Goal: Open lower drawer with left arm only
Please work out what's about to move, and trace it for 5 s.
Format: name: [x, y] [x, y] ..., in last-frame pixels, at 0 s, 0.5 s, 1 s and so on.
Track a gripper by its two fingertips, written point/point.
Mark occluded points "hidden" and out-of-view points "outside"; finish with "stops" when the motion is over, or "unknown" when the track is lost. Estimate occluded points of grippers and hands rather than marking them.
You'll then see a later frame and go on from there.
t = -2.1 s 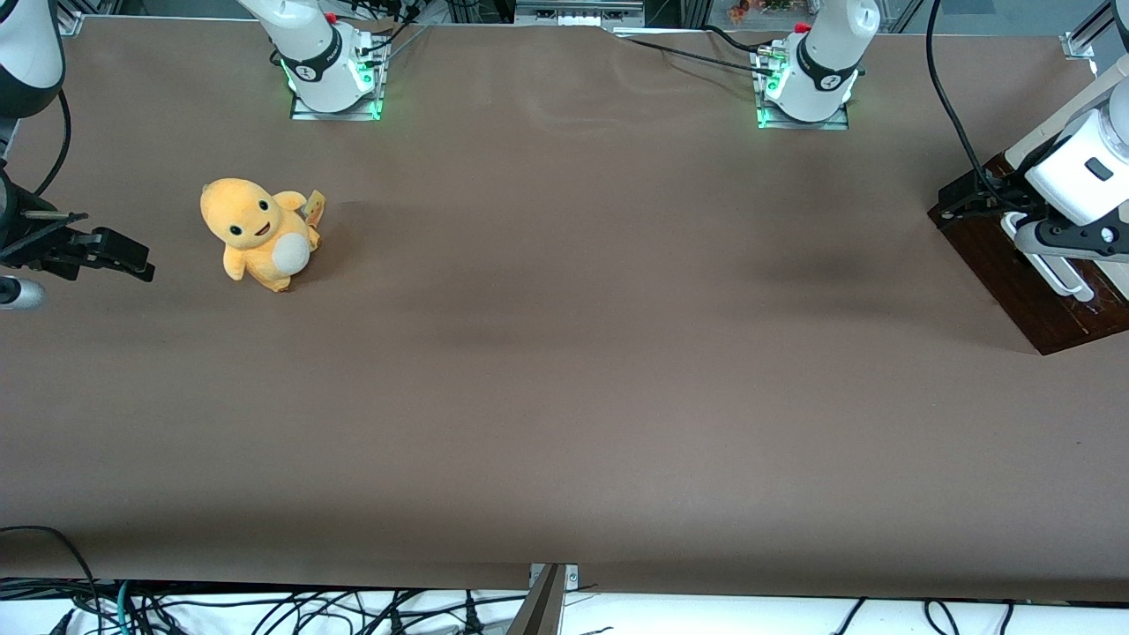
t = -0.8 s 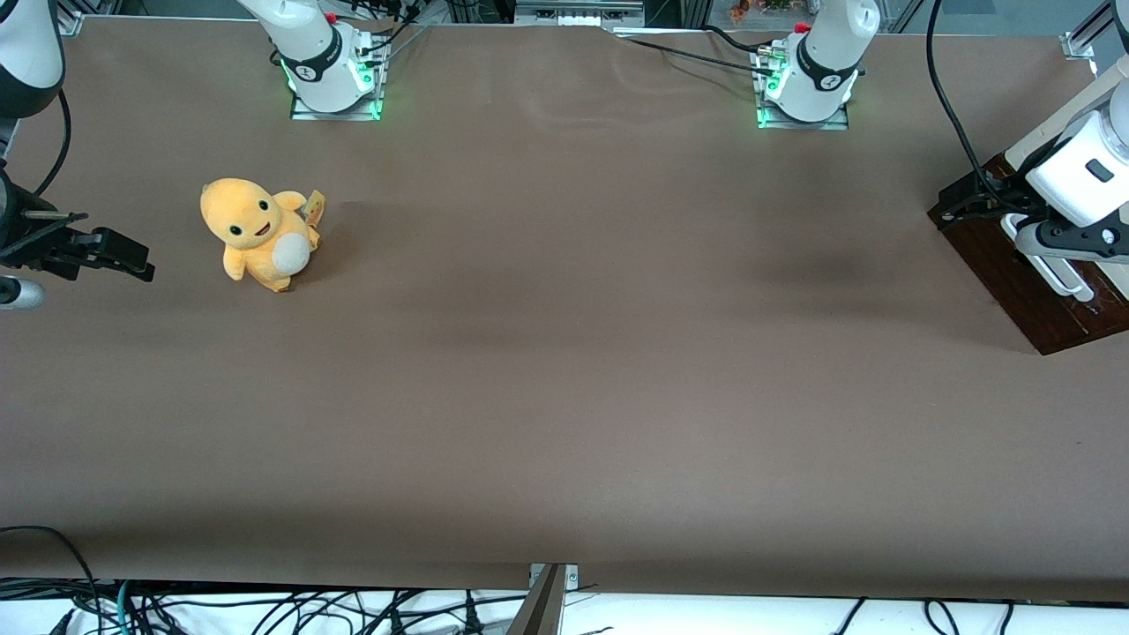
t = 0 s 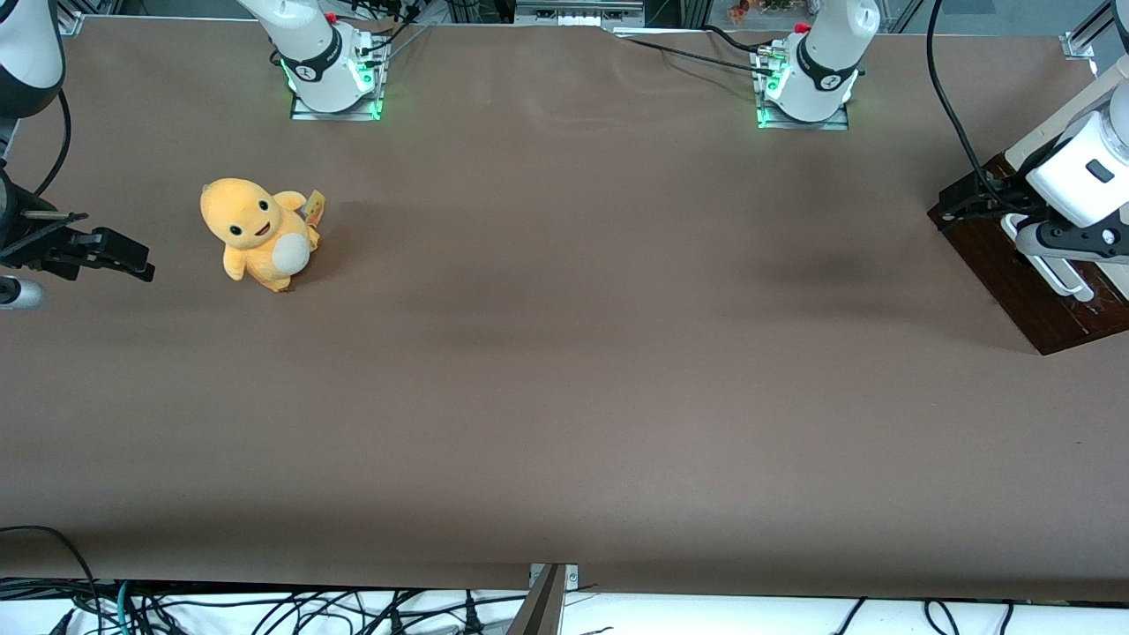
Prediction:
gripper: [940, 224]/[1014, 231] [940, 224]/[1014, 231] [939, 226]/[1013, 233] [932, 242]/[1002, 247] [906, 283]/[969, 282] [954, 280]/[1019, 276] [977, 267]/[1037, 264] [1004, 263]/[1062, 263] [1032, 260]/[1059, 260] [1036, 261]/[1056, 261] [1018, 269]/[1037, 269]

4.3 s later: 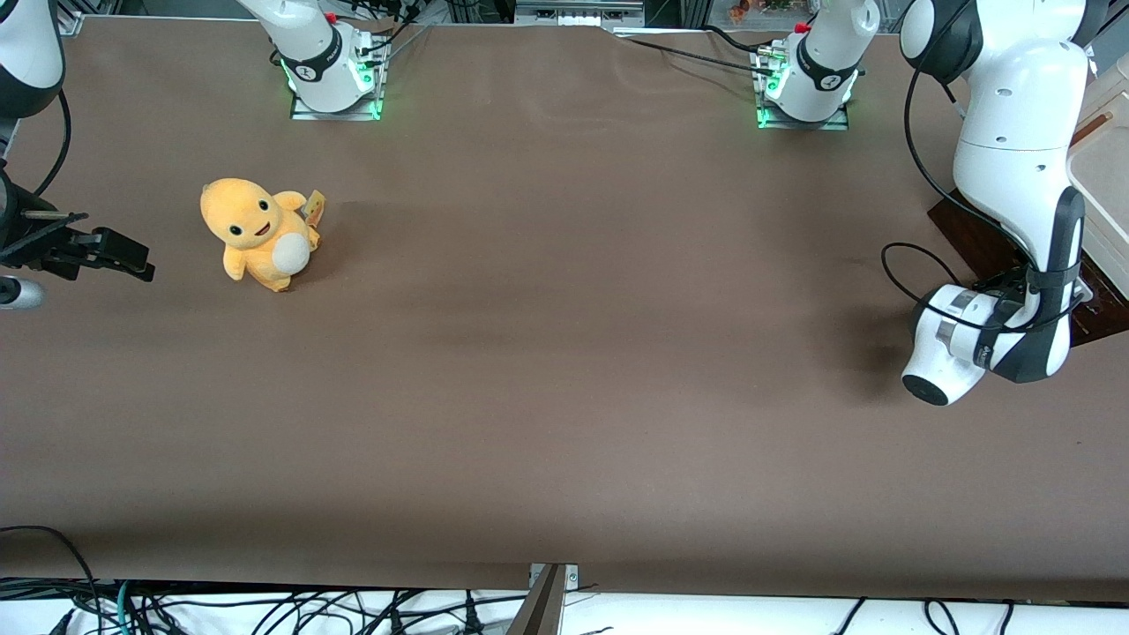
dark wooden lower drawer with white handle: [1080, 236] [1069, 241] [1058, 246] [1049, 251] stops
gripper: [1037, 260]/[1057, 260] [1027, 265]/[1047, 265] [1014, 271]/[1033, 272] [1006, 276]/[1024, 276] [1002, 278]/[1020, 278] [1000, 279]/[1018, 279] [972, 285]/[1013, 286] [921, 310]/[982, 296] [929, 341]/[986, 318] [1007, 314]/[1070, 313] [1002, 232]/[1077, 242]

